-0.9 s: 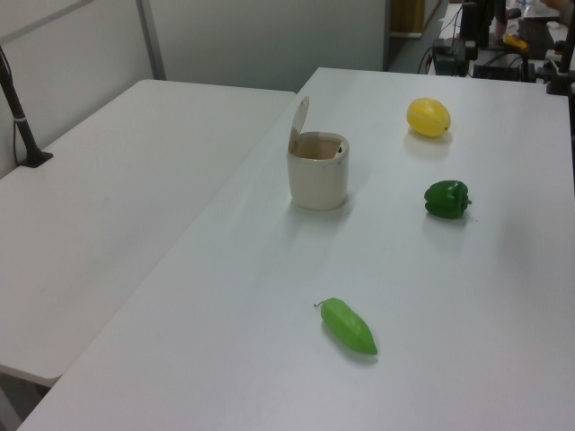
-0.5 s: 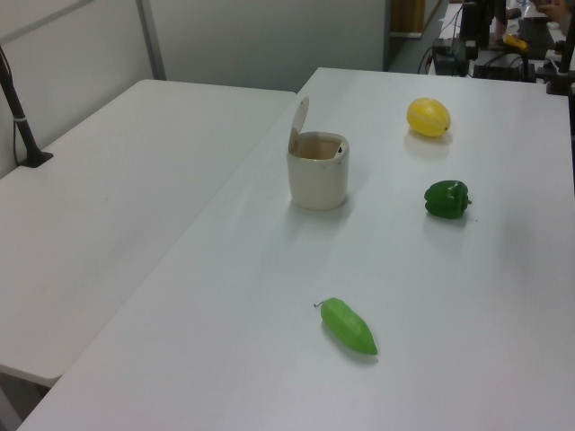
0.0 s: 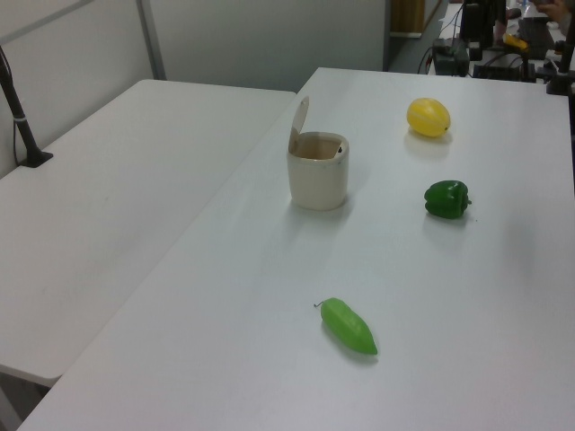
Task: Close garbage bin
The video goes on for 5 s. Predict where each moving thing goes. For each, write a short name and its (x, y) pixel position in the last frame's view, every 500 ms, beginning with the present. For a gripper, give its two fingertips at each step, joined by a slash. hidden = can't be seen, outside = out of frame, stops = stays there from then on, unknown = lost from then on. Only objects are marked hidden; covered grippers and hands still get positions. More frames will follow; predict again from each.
cream bin lid: (298, 125) (298, 125) (298, 125) (298, 125) (298, 125) (298, 125) (298, 125) (298, 125) (298, 125) (304, 126) (313, 137)
gripper: (487, 47)/(476, 60) (485, 56)/(480, 63) (474, 60)/(473, 61) (439, 58)/(438, 60) (396, 65)/(396, 65) (361, 79)/(361, 80) (321, 66)/(320, 66) (295, 79)/(295, 79) (292, 89)/(291, 89) (302, 113)/(302, 113) (317, 129)/(316, 129)

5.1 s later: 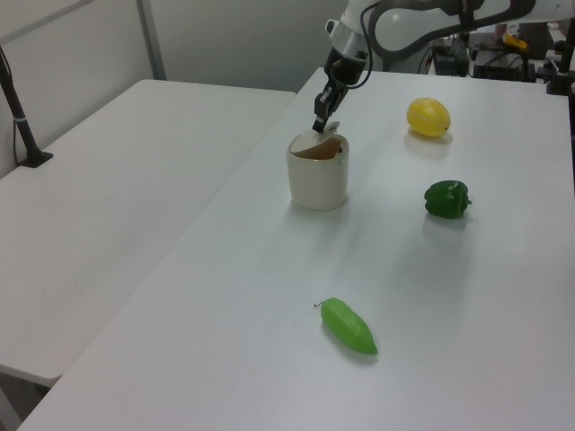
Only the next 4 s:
gripper: (317, 131)/(317, 131) (322, 143)/(322, 143) (323, 143)/(323, 143) (323, 144)/(323, 144) (336, 137)/(335, 137) (394, 110)/(392, 112) (441, 92)/(435, 99) (463, 80)/(446, 97) (480, 64)/(465, 80)

